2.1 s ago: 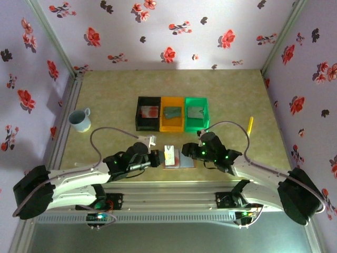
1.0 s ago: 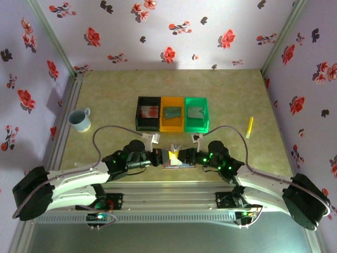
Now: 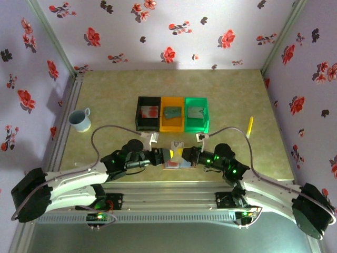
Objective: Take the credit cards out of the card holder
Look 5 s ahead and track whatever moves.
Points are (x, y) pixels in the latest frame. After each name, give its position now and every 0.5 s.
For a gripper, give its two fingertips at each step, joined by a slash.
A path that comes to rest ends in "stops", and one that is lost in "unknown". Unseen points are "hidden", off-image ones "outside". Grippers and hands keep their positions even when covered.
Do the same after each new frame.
white patterned card: (177, 152) (182, 144) (186, 137) (188, 137) (190, 136) (190, 138) (182, 146) (175, 154) (171, 159) stops
robot's left gripper: (170, 153)/(173, 153) (171, 154)/(175, 154) (180, 151)/(183, 151) (185, 146)/(187, 145) (187, 144)/(188, 144) (189, 143)/(189, 143) (184, 140)/(184, 140) (171, 150)/(171, 150) (164, 160)/(164, 160) stops
robot's right gripper: (179, 150)/(179, 150) (186, 140)/(186, 140) (189, 135)/(189, 135) (192, 135)/(192, 135) (193, 135)/(193, 135) (194, 135)/(194, 135) (195, 139)/(197, 141) (190, 140)/(194, 141) (178, 152)/(180, 150) (178, 155)/(180, 153) (177, 157)/(177, 157)

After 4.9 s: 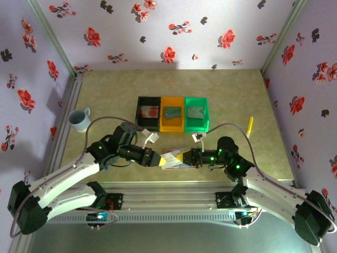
white patterned card: (172, 159) (173, 159) (179, 147) (192, 133) (197, 124) (195, 114) stops
robot's left gripper: (164, 162)/(164, 162) (160, 158)/(165, 160) (145, 134)/(158, 142) (131, 129)/(149, 135) (122, 126)/(141, 131) (120, 126)/(140, 131) stops
robot's right gripper: (177, 157)/(177, 156) (178, 156)/(178, 156) (186, 146)/(186, 146) (198, 132)/(198, 132) (203, 124)/(203, 124) (199, 113)/(199, 113) (197, 104)/(197, 104) (197, 107)/(197, 107) (196, 107)/(196, 107) (196, 106)/(199, 107) (199, 103)/(202, 104)

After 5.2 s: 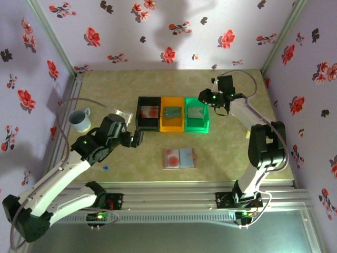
robot's left gripper: (120, 127)/(140, 132) (130, 133)/(149, 140) (139, 154)/(157, 157) (141, 162)/(160, 163) (143, 165)/(162, 167) stops
robot's right gripper: (200, 98)/(203, 99) (188, 118)/(192, 120) (183, 147)/(186, 149) (178, 153)/(181, 154) (178, 156)/(181, 157) (178, 158)/(181, 159) (178, 158)/(180, 159) (176, 157)/(179, 158) (175, 156)/(177, 157) (175, 156)/(177, 157) (177, 159)/(180, 160)

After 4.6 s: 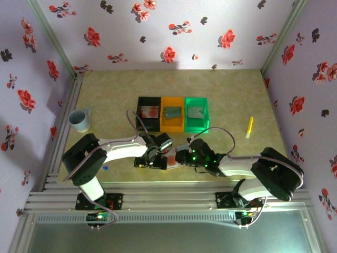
white card with red circles: (171, 158) (173, 158) (172, 158) (171, 157) (170, 157) (172, 157) (175, 157) (178, 156) (181, 155) stops
robot's left gripper: (143, 166)/(162, 168) (143, 166)/(162, 168) (143, 166)/(162, 168) (143, 166)/(162, 168) (143, 166)/(162, 168) (143, 167)/(162, 168) (143, 166)/(162, 168) (143, 166)/(162, 168) (143, 166)/(162, 168) (145, 163)/(164, 164) (144, 149)/(162, 150)
robot's right gripper: (175, 157)/(177, 157) (177, 160)/(179, 160) (176, 159)/(178, 159) (175, 158)/(176, 158) (175, 157)/(175, 157) (177, 158)/(177, 158) (181, 158)/(181, 158) (183, 157)/(183, 157) (186, 156)/(186, 156) (190, 155)/(190, 155) (189, 155)/(189, 155)

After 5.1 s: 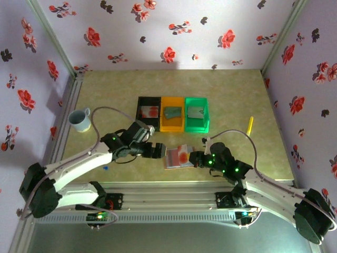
white card with red circles: (183, 154) (179, 154) (176, 153) (174, 154) (173, 155) (172, 154) (171, 152) (169, 146) (168, 144) stops
robot's left gripper: (146, 150)/(163, 151) (158, 151)/(171, 153) (164, 149)/(173, 151) (169, 149)/(175, 150) (171, 149)/(175, 149) (172, 149)/(174, 149) (172, 148)/(172, 148) (167, 140)/(167, 140) (167, 137)/(167, 137) stops
robot's right gripper: (189, 155)/(189, 155) (185, 154)/(185, 154) (183, 154)/(183, 154) (181, 155)/(181, 155) (180, 156)/(180, 156) (180, 156)/(180, 156) (180, 155)/(181, 155) (176, 159)/(179, 157) (174, 157)/(177, 155) (171, 152)/(173, 150) (171, 148)/(172, 147)

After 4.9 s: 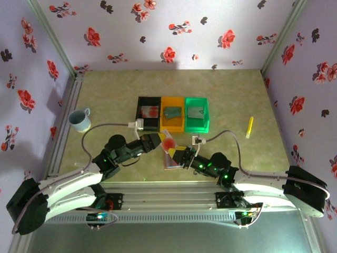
white card with red circles: (167, 142) (167, 142) (171, 144) (172, 149) (164, 163) (162, 165) (161, 166) (161, 163) (157, 152) (150, 136) (145, 122)
robot's left gripper: (165, 136)/(165, 136) (165, 136)/(165, 136) (159, 137)/(162, 136) (147, 144)/(154, 146) (151, 156)/(155, 159) (154, 159)/(156, 161) (155, 160)/(156, 161) (156, 161)/(156, 161) (152, 151)/(152, 151) (145, 132)/(145, 132) (138, 120)/(138, 120)
robot's right gripper: (170, 150)/(171, 148) (171, 146)/(172, 145) (172, 146)/(172, 146) (180, 152)/(180, 152) (172, 163)/(172, 163) (171, 165)/(171, 165) (170, 166)/(170, 166) (170, 167)/(170, 166) (175, 156)/(180, 149) (198, 135)/(216, 130) (219, 135)/(241, 132)

